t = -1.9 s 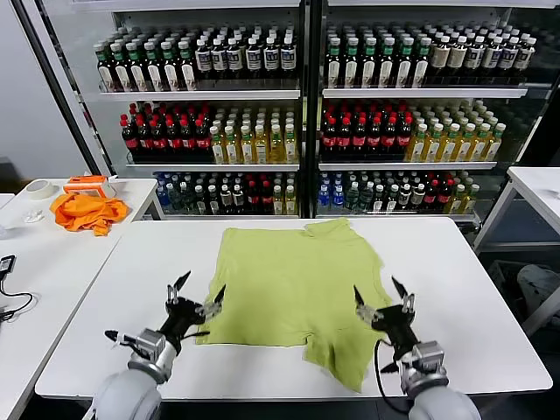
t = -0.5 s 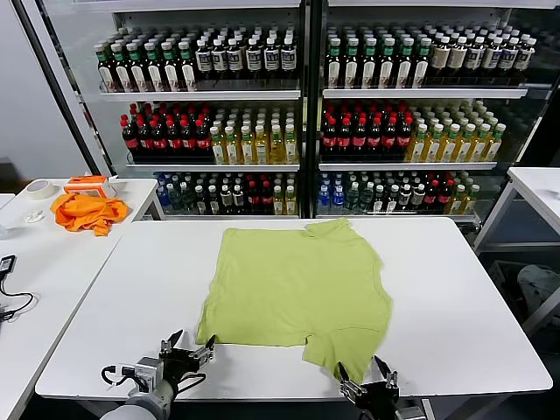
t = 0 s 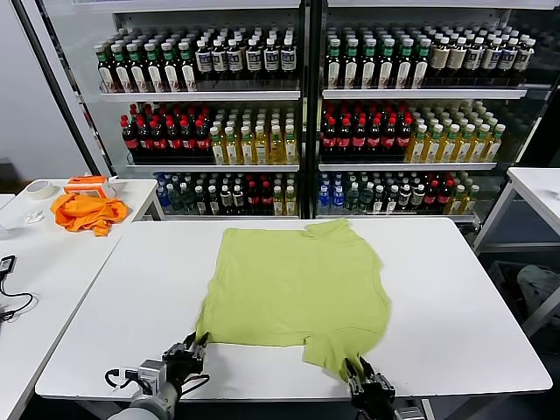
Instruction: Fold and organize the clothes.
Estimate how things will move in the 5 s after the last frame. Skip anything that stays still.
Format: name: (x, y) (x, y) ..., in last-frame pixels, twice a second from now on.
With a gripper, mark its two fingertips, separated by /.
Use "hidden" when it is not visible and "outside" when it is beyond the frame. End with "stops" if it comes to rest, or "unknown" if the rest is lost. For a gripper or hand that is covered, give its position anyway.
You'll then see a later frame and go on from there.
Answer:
light green T-shirt: (299, 291) (298, 291) (294, 299) (292, 301) (290, 303) (291, 306) (292, 309) (293, 312) (295, 301) (295, 293) (295, 291)
robot's left gripper: (198, 335)/(206, 336) (198, 332)/(200, 333) (190, 342)/(192, 343) (188, 346)/(190, 346) (187, 347)/(189, 348) (190, 349)/(192, 350) (188, 349)/(190, 349) (183, 352)/(185, 353) (192, 322)/(194, 322) (203, 300)/(205, 300) (198, 292)/(207, 294)
robot's right gripper: (356, 364)/(350, 364) (356, 363)/(353, 364) (368, 374)/(366, 375) (373, 363)/(354, 366) (359, 367)/(342, 370) (350, 372)/(348, 372) (365, 374)/(362, 374) (368, 369)/(365, 369) (368, 331)/(365, 331) (363, 313)/(361, 313) (370, 306)/(357, 307)

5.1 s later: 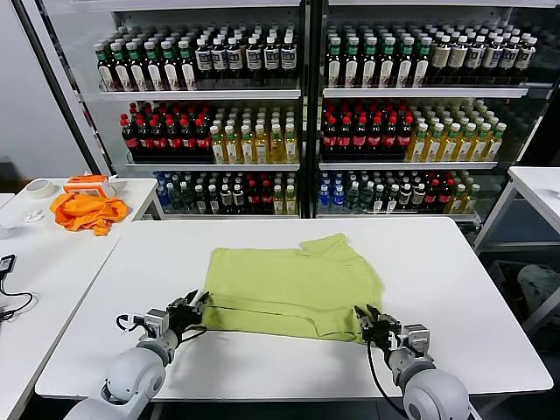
light green T-shirt: (295, 291) (296, 291) (295, 295) (294, 298) (293, 306) (292, 316) (292, 318) (292, 318) stops
robot's left gripper: (194, 291)/(207, 293) (184, 297)/(214, 302) (193, 314)/(210, 317) (202, 324)/(204, 325) (195, 339)/(197, 340) (178, 330)/(194, 336) (183, 290)/(215, 301) (198, 264)/(227, 273) (198, 260)/(225, 268) (194, 261)/(219, 268) (203, 267)/(216, 270)
robot's right gripper: (375, 306)/(358, 308) (400, 325)/(366, 328) (389, 332)/(372, 333) (384, 336)/(381, 336) (390, 360)/(386, 360) (414, 344)/(389, 348) (400, 283)/(365, 286) (372, 255)/(342, 256) (361, 254)/(333, 254) (353, 255)/(327, 255) (343, 258)/(332, 258)

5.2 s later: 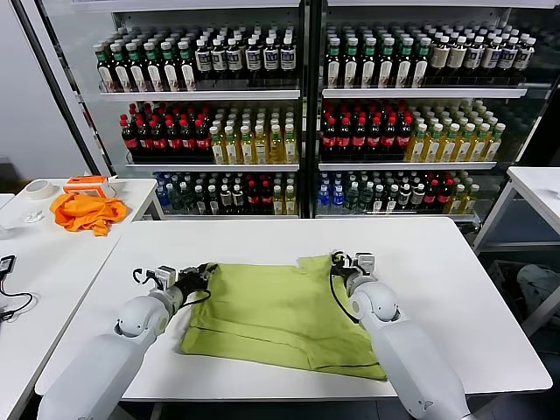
light green T-shirt: (287, 316) (286, 313) (283, 318) (281, 324) (283, 327) (283, 328) (283, 329) (285, 329) (286, 329) (282, 328) (249, 325)
robot's left gripper: (208, 269)/(215, 270) (210, 260)/(211, 260) (205, 268)/(206, 269) (205, 284)/(207, 285) (210, 291)/(211, 292) (206, 294)/(207, 295) (196, 287)/(210, 292) (184, 300)/(215, 304) (192, 308)/(211, 308) (201, 307)/(204, 307) (150, 298)/(152, 298)
robot's right gripper: (339, 257)/(334, 257) (342, 248)/(340, 248) (349, 264)/(347, 264) (349, 286)/(347, 287) (354, 296)/(352, 297) (352, 305)/(350, 305) (367, 308)/(350, 312) (395, 315)/(359, 321) (398, 319)/(363, 324) (398, 318)/(362, 324) (397, 312)/(361, 318)

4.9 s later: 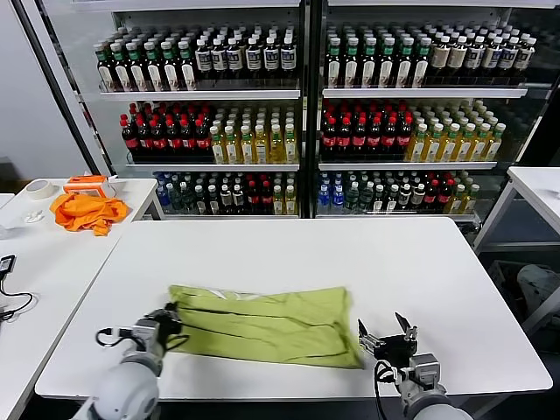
light green T-shirt: (263, 326) (194, 319) (219, 319) (225, 319) (231, 319) (235, 318) (235, 318) (235, 318) (236, 318) (215, 315) (142, 303)
robot's left gripper: (169, 301)/(171, 301) (101, 285)/(104, 286) (180, 283)/(183, 283) (233, 285)/(235, 285) (255, 289)/(259, 289) (248, 274)/(271, 274) (170, 301)/(204, 302) (173, 306)/(206, 307) (188, 313)/(205, 313) (192, 308)/(194, 309) (93, 274)/(96, 275)
robot's right gripper: (397, 314)/(361, 319) (394, 310)/(358, 316) (404, 314)/(368, 319) (409, 316)/(372, 321) (407, 317)/(370, 322) (405, 313)/(368, 318) (400, 313)/(363, 318) (397, 314)/(360, 320) (394, 312)/(358, 319) (398, 310)/(362, 316) (393, 307)/(357, 313)

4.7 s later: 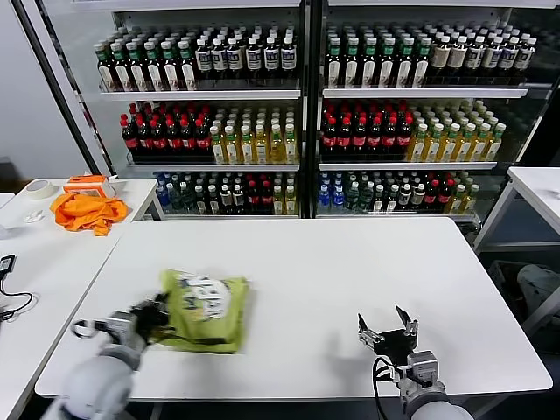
light green T-shirt: (201, 313) (102, 296) (168, 301) (207, 307) (221, 312) (223, 313) stops
robot's left gripper: (164, 292)/(166, 293) (89, 263)/(92, 263) (189, 285)/(191, 286) (229, 277)/(238, 278) (191, 259)/(221, 263) (123, 268)/(162, 272) (106, 275)/(147, 279) (105, 280)/(147, 284) (107, 279)/(147, 283) (120, 282)/(160, 287) (120, 285)/(160, 290)
robot's right gripper: (397, 308)/(360, 315) (395, 307)/(358, 314) (401, 307)/(364, 314) (403, 307)/(365, 313) (368, 303)/(333, 308) (296, 310)/(263, 314) (281, 316)/(251, 320) (270, 317)/(258, 318) (284, 290)/(282, 290) (300, 289)/(296, 289) (291, 298)/(269, 299)

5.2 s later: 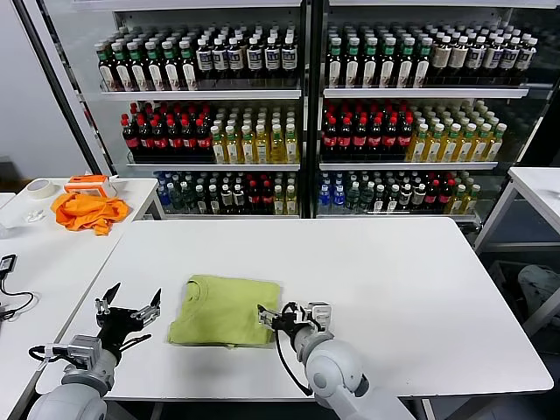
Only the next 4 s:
light green T-shirt: (227, 312) (227, 312) (227, 312) (254, 304) (287, 301) (299, 303) stops
robot's left gripper: (118, 285)/(158, 289) (118, 287)/(157, 291) (118, 290)/(157, 294) (122, 289)/(161, 293) (132, 288)/(170, 293) (143, 281)/(179, 287) (163, 268)/(198, 276) (176, 248)/(211, 258) (175, 239)/(210, 249)
robot's right gripper: (289, 304)/(259, 306) (276, 311)/(253, 312) (269, 310)/(263, 311) (293, 282)/(291, 282) (330, 281)/(327, 282) (352, 285)/(342, 286) (393, 271)/(363, 274) (419, 258)/(383, 262) (432, 251)/(396, 256)

